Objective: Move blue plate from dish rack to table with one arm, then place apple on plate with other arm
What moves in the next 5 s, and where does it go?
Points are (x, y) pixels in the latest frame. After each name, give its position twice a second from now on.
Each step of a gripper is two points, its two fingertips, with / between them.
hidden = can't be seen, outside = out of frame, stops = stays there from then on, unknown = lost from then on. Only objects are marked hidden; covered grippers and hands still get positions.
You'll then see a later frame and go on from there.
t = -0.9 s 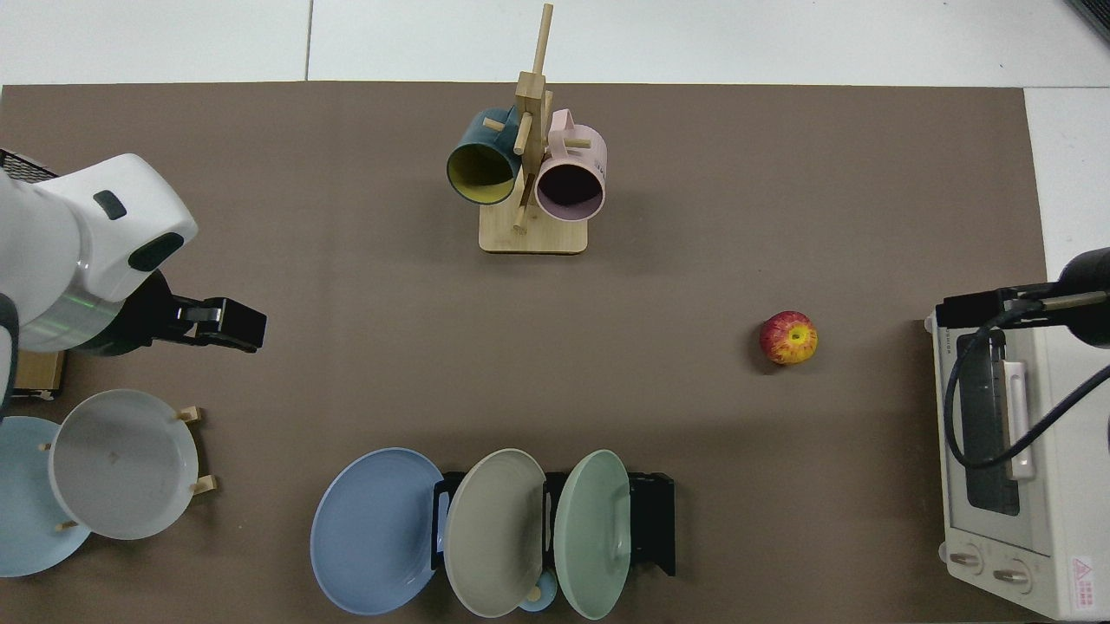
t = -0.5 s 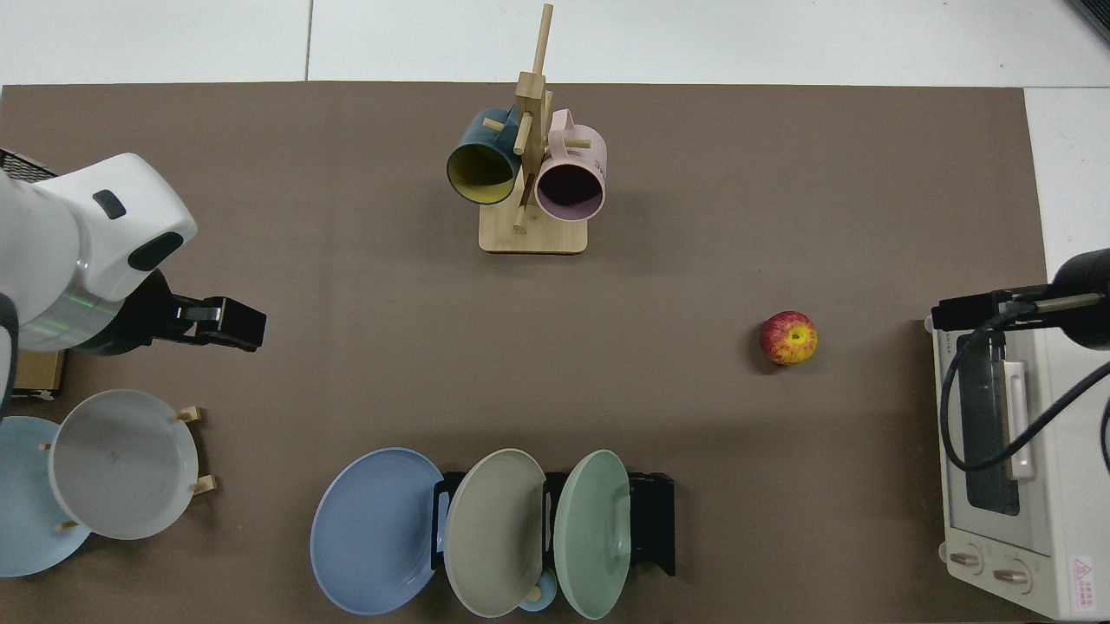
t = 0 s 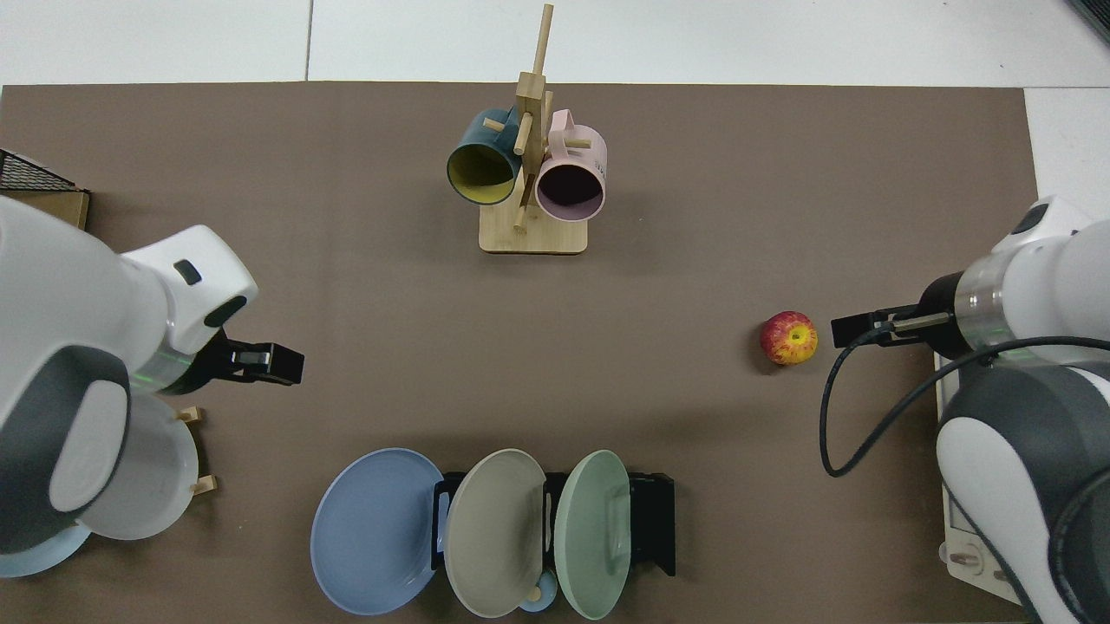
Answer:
blue plate: (378, 530) (378, 530) (378, 530) (378, 530) (371, 528) (357, 493) (400, 381) (472, 343) (524, 339) stops
red-yellow apple: (787, 338) (787, 338) (787, 338) (787, 338) (787, 338) (798, 327) (838, 308) (867, 307) (880, 312) (867, 317) (808, 326)
robot's left gripper: (285, 374)/(198, 369) (329, 484)/(255, 482) (354, 512)/(285, 508) (358, 511)/(309, 506) (343, 513)/(332, 512) (313, 485)/(302, 485) (339, 367)/(329, 369) (439, 325)/(431, 327) (486, 332)/(470, 334) (477, 341)/(449, 341) (353, 346)/(300, 342)
robot's right gripper: (922, 327)/(842, 336) (864, 316)/(794, 324) (823, 326)/(761, 335) (813, 333)/(755, 340) (804, 340)/(759, 346) (812, 332)/(765, 338) (857, 309)/(804, 314) (902, 313)/(843, 319) (901, 316)/(842, 321) (891, 319)/(832, 324) (826, 328)/(767, 330)

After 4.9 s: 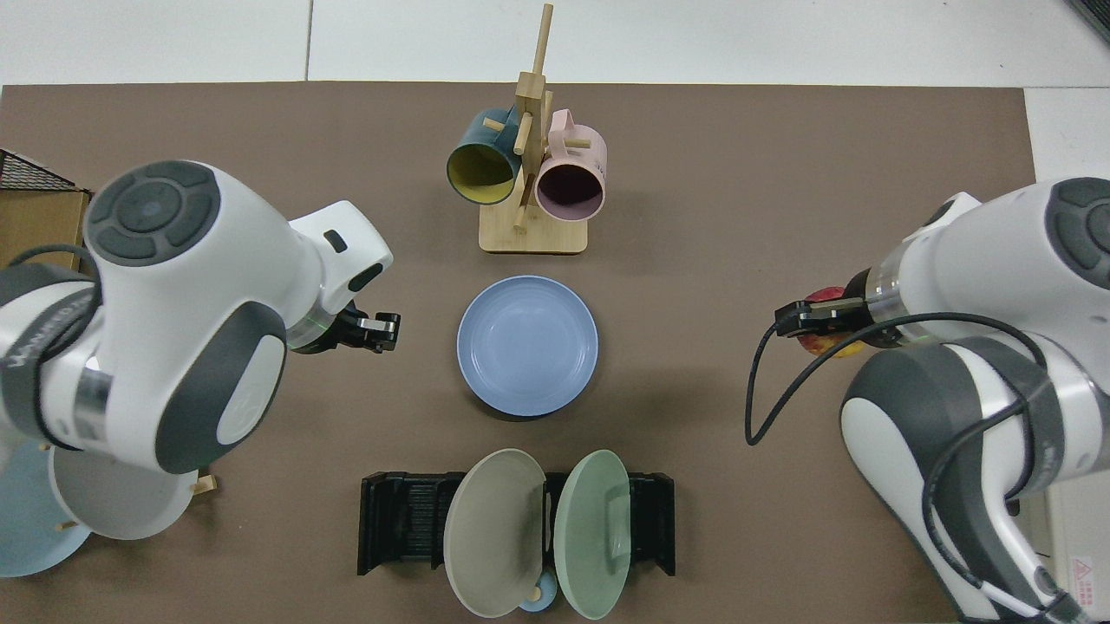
red-yellow apple: (832, 322) (708, 339) hidden hidden hidden (517, 371) stops
robot's left gripper: (376, 345)/(333, 341) (284, 351)/(190, 344) (247, 343)/(148, 340) (234, 340)/(133, 339) (227, 338)/(126, 338) (217, 338)/(115, 339) stops
robot's right gripper: (849, 326)/(789, 329) (730, 346)/(670, 342) (617, 344)/(562, 335) (546, 357)/(497, 349) (553, 365)/(505, 357) (550, 371)/(503, 361) (550, 375)/(490, 360) (545, 348)/(477, 330) (732, 252)/(658, 250) (913, 228)/(841, 246) (981, 273)/(902, 294)

